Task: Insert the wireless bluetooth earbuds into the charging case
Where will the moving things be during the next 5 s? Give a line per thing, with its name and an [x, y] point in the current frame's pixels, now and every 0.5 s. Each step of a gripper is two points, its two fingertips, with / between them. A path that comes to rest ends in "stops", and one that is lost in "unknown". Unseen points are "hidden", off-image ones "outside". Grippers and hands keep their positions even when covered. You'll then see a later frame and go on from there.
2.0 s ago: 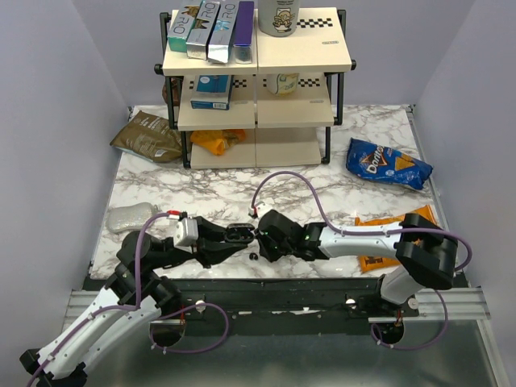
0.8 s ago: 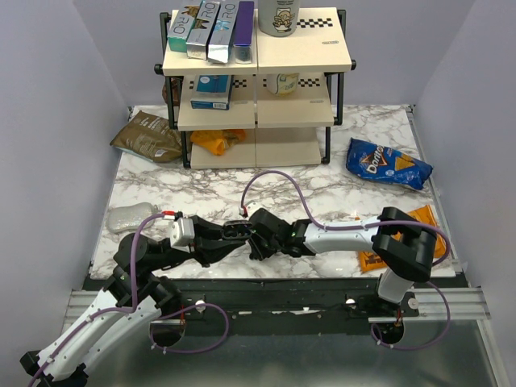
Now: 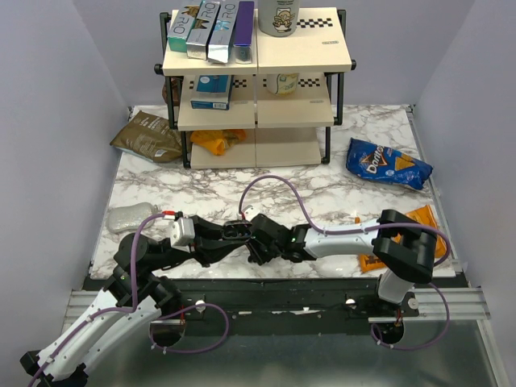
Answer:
black charging case: [237, 230] [237, 230] [238, 229] [239, 228] [245, 221] [267, 204] [283, 194] [288, 192] stops
black earbud: [252, 260] [250, 262] [256, 252] [266, 235] [284, 213] [313, 197] [314, 197] [303, 196] hidden hidden hidden
robot's left gripper: [244, 232]/[246, 241] [243, 232]/[245, 241] [243, 232]/[245, 241] [244, 232]/[246, 241] [250, 224]/[253, 232] [273, 205]/[275, 213] [289, 196]/[289, 204] [293, 197]/[293, 204] stops
robot's right gripper: [252, 257]/[258, 251] [251, 259]/[252, 259] [253, 259]/[253, 259] [263, 246]/[263, 246] [290, 208]/[290, 208] [323, 189]/[323, 189] [321, 194]/[321, 194] [305, 192]/[305, 192] [297, 190]/[297, 190] [298, 187]/[298, 187] [297, 192]/[297, 192]

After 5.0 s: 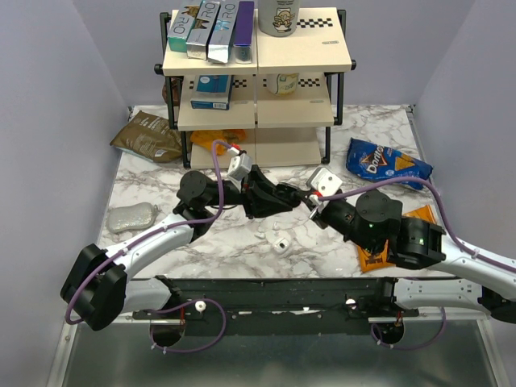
black charging case: [287, 193] [288, 192] [288, 191] [287, 189] [286, 188] [286, 189] [286, 198] [287, 206] [286, 209] [285, 209] [273, 198]
robot's left gripper: [293, 198]/[293, 205] [293, 197]/[293, 204] [293, 196]/[293, 202] [293, 194]/[293, 201] [292, 192]/[292, 200] [293, 196]/[293, 204] [292, 203]/[292, 211] [292, 210]/[292, 218] [292, 213]/[292, 222] [292, 211]/[292, 219] [278, 192]/[282, 197]
robot's right gripper: [297, 192]/[297, 192] [298, 191]/[298, 191] [297, 191]/[297, 191] [295, 192]/[296, 190] [295, 191]/[306, 180] [291, 191]/[303, 178] [283, 204]/[293, 190] [305, 178]/[318, 169] [292, 190]/[304, 180] [288, 197]/[299, 185] [318, 180]/[334, 173]

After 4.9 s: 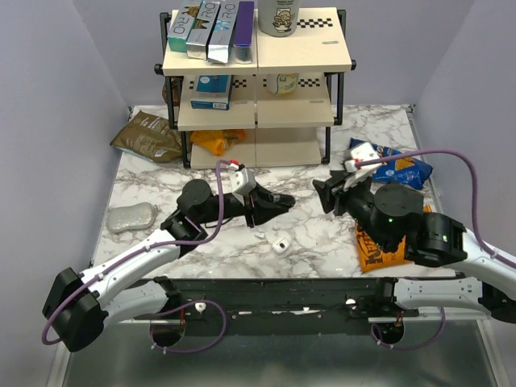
black charging case: [281, 199] [251, 193] [241, 192] stops
robot's left gripper: [286, 200]/[288, 207] [248, 190]/[252, 190] [245, 194]/[250, 192] [231, 196]/[242, 194] [207, 195]/[227, 191] [221, 210]/[244, 205] [223, 230]/[244, 220] [217, 229]/[237, 220] [216, 230]/[237, 221] [214, 230]/[235, 222] [212, 231]/[234, 223]
robot's right gripper: [313, 180]/[329, 171] [307, 201]/[322, 194] [307, 202]/[322, 195] [307, 203]/[322, 195] [304, 206]/[322, 198] [286, 212]/[307, 204] [281, 237]/[299, 229] [277, 248]/[296, 238] [289, 247]/[289, 247] [281, 254]/[281, 254] [273, 246]/[273, 246]

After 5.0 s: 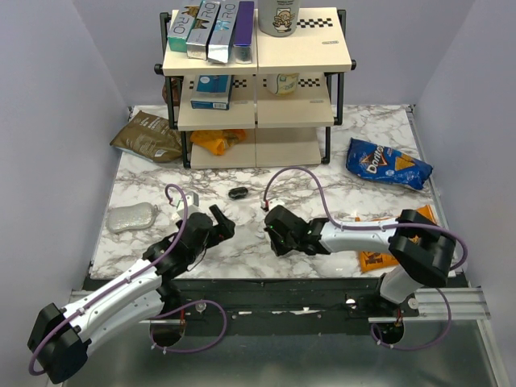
white charging case: hidden [281, 240] hidden hidden hidden hidden hidden hidden [266, 222] [265, 216] [265, 215]
robot's left gripper: [211, 231]/[233, 223] [221, 219]/[244, 217] [269, 222]/[289, 235] [274, 233]/[292, 250] [272, 236]/[287, 250] [275, 234]/[291, 248] [276, 236]/[287, 246] [277, 225]/[289, 235] [265, 218]/[275, 233] [264, 207]/[275, 223] [265, 207]/[275, 223]
robot's right gripper: [273, 246]/[273, 246] [281, 223]/[293, 216] [307, 217]/[321, 210] [312, 220]/[326, 213] [313, 219]/[328, 212] [314, 219]/[329, 212] [315, 219]/[330, 212] [323, 201]/[343, 197] [304, 205]/[323, 197] [275, 212]/[292, 199] [264, 213]/[281, 200]

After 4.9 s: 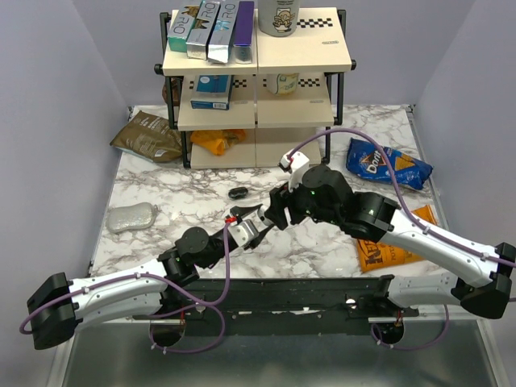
white charging case: [265, 214] [264, 215] [264, 215] [264, 214] [264, 213] [264, 212] [268, 212] [277, 210] [285, 209] [282, 213] [280, 216]
robot's left gripper: [265, 207]/[275, 223] [264, 207]/[275, 223] [264, 207]/[274, 224] [262, 207]/[273, 223] [262, 206]/[273, 222] [261, 206]/[273, 222] [261, 197]/[278, 220] [262, 187]/[276, 214] [283, 214]/[281, 238] [284, 213]/[282, 236] [283, 209]/[283, 229]
robot's right gripper: [266, 213]/[282, 200] [264, 214]/[281, 201] [266, 212]/[283, 199] [272, 208]/[290, 197] [271, 207]/[283, 199] [269, 207]/[272, 204] [275, 203]/[275, 203] [290, 195]/[290, 195] [291, 197]/[291, 197] [285, 202]/[285, 202] [284, 205]/[284, 205]

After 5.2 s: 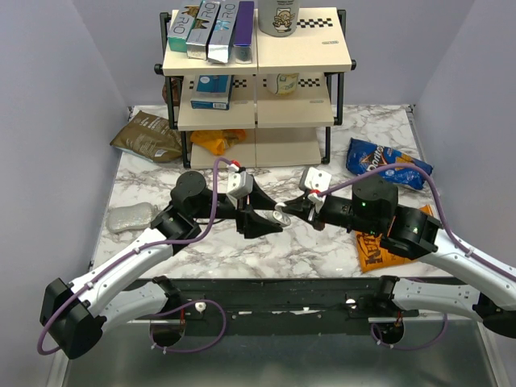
white charging case: [281, 216] [279, 215] [274, 216] [264, 216] [247, 212] [241, 212] stops
robot's left gripper: [283, 209]/[283, 228] [284, 218]/[284, 223] [281, 221]/[281, 227] [269, 218]/[270, 224] [252, 211]/[254, 217] [247, 214]/[250, 220] stops
robot's right gripper: [283, 205]/[283, 205] [282, 205]/[282, 205] [281, 207]/[281, 207] [286, 199]/[299, 179] [286, 217]/[297, 211] [276, 228]/[285, 224] [269, 228]/[271, 228] [261, 238]/[261, 238] [263, 239]/[263, 239] [265, 230]/[265, 230] [264, 223]/[272, 220]

